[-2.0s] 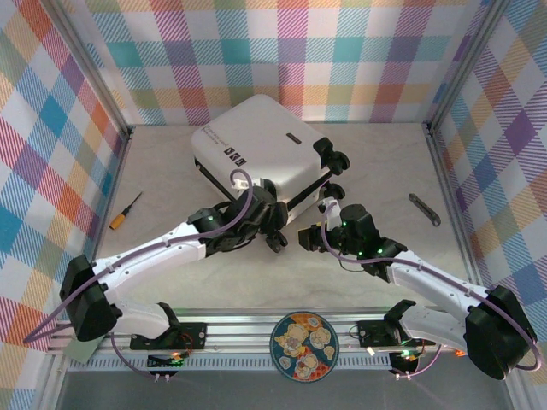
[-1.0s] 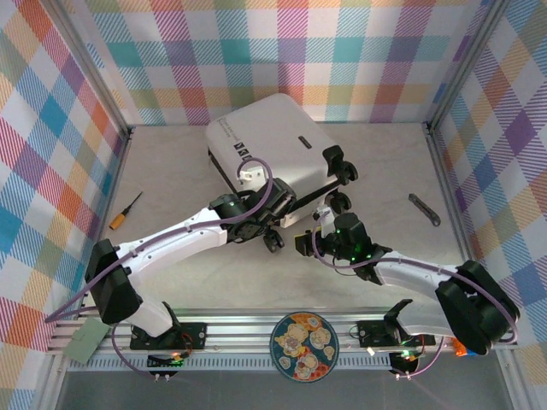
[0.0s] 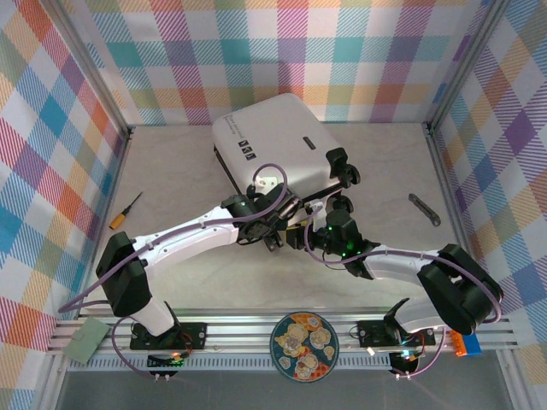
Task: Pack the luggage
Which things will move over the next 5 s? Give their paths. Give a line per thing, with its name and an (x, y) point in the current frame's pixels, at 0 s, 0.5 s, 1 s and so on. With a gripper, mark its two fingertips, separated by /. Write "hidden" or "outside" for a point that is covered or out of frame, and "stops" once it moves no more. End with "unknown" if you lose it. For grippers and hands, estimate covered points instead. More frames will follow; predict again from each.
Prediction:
silver wheeled suitcase: (281, 163) (286, 164) (291, 165) (291, 165) (288, 167) (285, 168) (294, 166) (305, 166) (320, 171) stops
robot's left gripper: (259, 212)/(278, 212) (254, 205)/(266, 204) (250, 211)/(263, 209) (252, 210)/(264, 208) (252, 210)/(264, 207) (250, 215)/(261, 212) (264, 214)/(276, 210) (286, 215)/(297, 211) (289, 218)/(301, 215) stops
robot's right gripper: (285, 231)/(296, 226) (284, 231)/(295, 226) (270, 225)/(280, 222) (265, 226)/(273, 224) (268, 223)/(269, 223) (285, 228)/(287, 227) (301, 212)/(308, 211) (314, 219)/(321, 218) (307, 235)/(317, 234) (300, 229)/(314, 228) (305, 228)/(309, 227)

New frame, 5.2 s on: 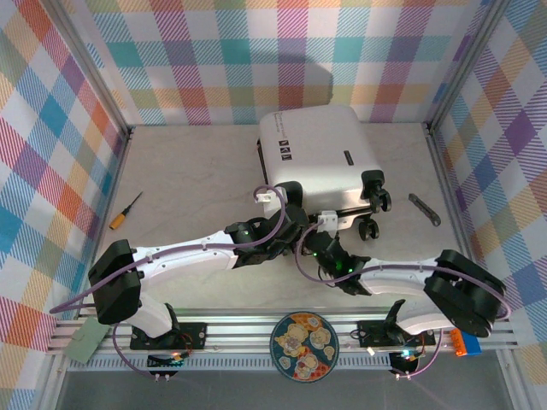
robot's right gripper: (310, 226)/(312, 226) (313, 226)/(321, 225) (300, 231)/(313, 229) (302, 226)/(313, 226) (303, 225)/(310, 226) (300, 225)/(308, 225) (294, 224)/(301, 224) (301, 221)/(301, 221) (317, 218)/(317, 218) (305, 224)/(312, 222) (300, 229)/(309, 227)

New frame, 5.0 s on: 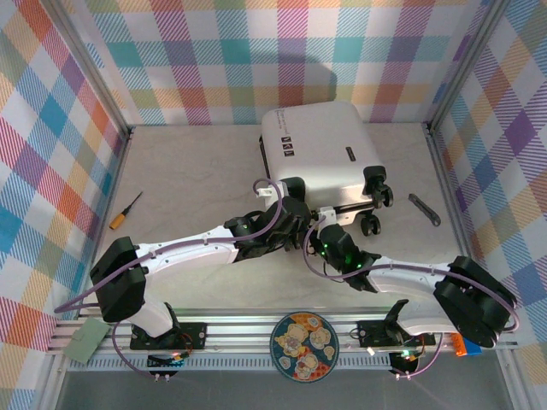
silver wheeled suitcase: (322, 167) (322, 167) (323, 167) (323, 167) (323, 166) (323, 164) (323, 163) (321, 163) (303, 165) (295, 164) (305, 166)
robot's right gripper: (301, 229)/(309, 227) (299, 225)/(308, 225) (314, 221)/(314, 221) (317, 220)/(319, 220) (303, 229)/(309, 227) (301, 224)/(307, 223) (308, 219)/(309, 219) (320, 215)/(320, 215) (336, 206)/(337, 206) (329, 196)/(334, 196) (320, 217)/(327, 215)

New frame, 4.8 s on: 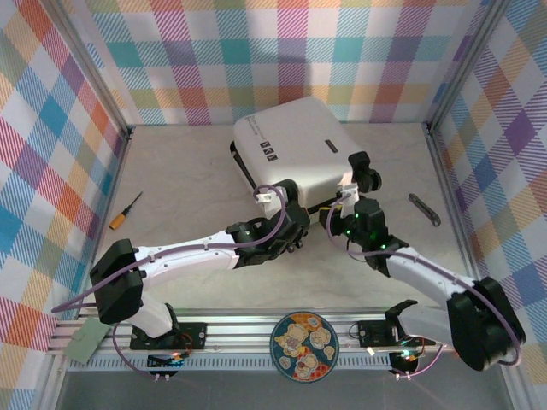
silver wheeled suitcase: (302, 165) (309, 167) (309, 167) (309, 166) (309, 166) (307, 168) (305, 171) (307, 171) (310, 170) (313, 169) (300, 166)
robot's left gripper: (290, 217)/(303, 214) (293, 218)/(305, 215) (293, 218)/(305, 215) (292, 217)/(304, 214) (292, 217)/(304, 214) (285, 218)/(297, 215) (275, 219)/(286, 215) (274, 222)/(284, 218) (281, 219)/(291, 214) (293, 219)/(302, 214) (271, 212)/(281, 208)
robot's right gripper: (322, 209)/(328, 207) (315, 230)/(324, 228) (305, 229)/(316, 225) (303, 221)/(309, 219) (306, 221)/(306, 221) (326, 216)/(326, 216) (341, 216)/(341, 216) (336, 216)/(336, 216) (343, 209)/(343, 209) (354, 209)/(355, 209) (356, 201)/(356, 201)

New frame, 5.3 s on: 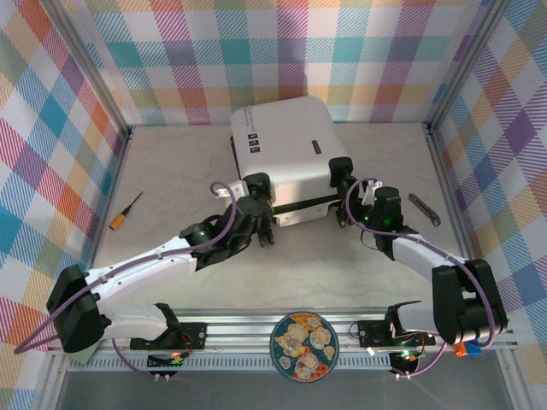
silver wheeled suitcase: (290, 163) (270, 169) (264, 173) (261, 175) (261, 175) (261, 175) (261, 175) (261, 175) (264, 175) (266, 179) (264, 181)
robot's left gripper: (254, 208)/(264, 204) (211, 197)/(223, 195) (205, 208)/(217, 207) (208, 186)/(229, 183) (277, 207)/(298, 210) (299, 205)/(321, 210) (294, 208)/(316, 213) (301, 208)/(311, 210) (299, 213)/(309, 216) (285, 225)/(294, 230) (255, 229)/(264, 233)
robot's right gripper: (347, 199)/(347, 199) (326, 205)/(326, 205) (317, 216)/(318, 216) (316, 218)/(316, 218) (315, 218)/(315, 218) (316, 219)/(316, 219) (317, 221)/(317, 220) (317, 220)/(318, 220) (323, 211)/(323, 211) (333, 181)/(333, 181) (341, 178)/(341, 178)

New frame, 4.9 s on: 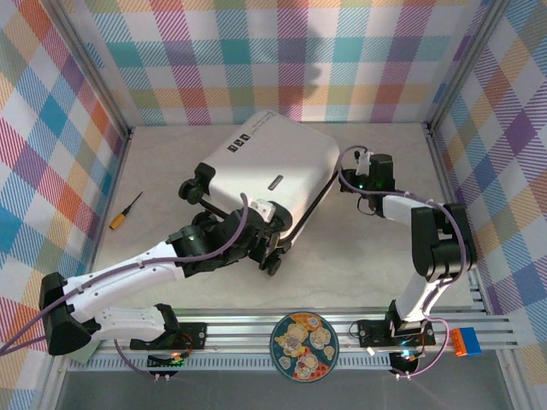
silver wheeled suitcase: (264, 183) (265, 173) (269, 173) (269, 173) (270, 172) stops
robot's left gripper: (261, 231)/(270, 235) (208, 215)/(226, 215) (182, 204)/(203, 199) (201, 205)/(222, 200) (208, 211)/(226, 207) (205, 209)/(218, 206) (196, 206)/(208, 203) (200, 165)/(220, 161) (301, 125)/(322, 127) (348, 125)/(368, 128) (359, 138)/(381, 144)
robot's right gripper: (342, 174)/(343, 174) (331, 202)/(332, 202) (332, 209)/(332, 209) (332, 209)/(332, 209) (332, 209)/(332, 209) (341, 204)/(342, 204) (345, 194)/(346, 195) stops

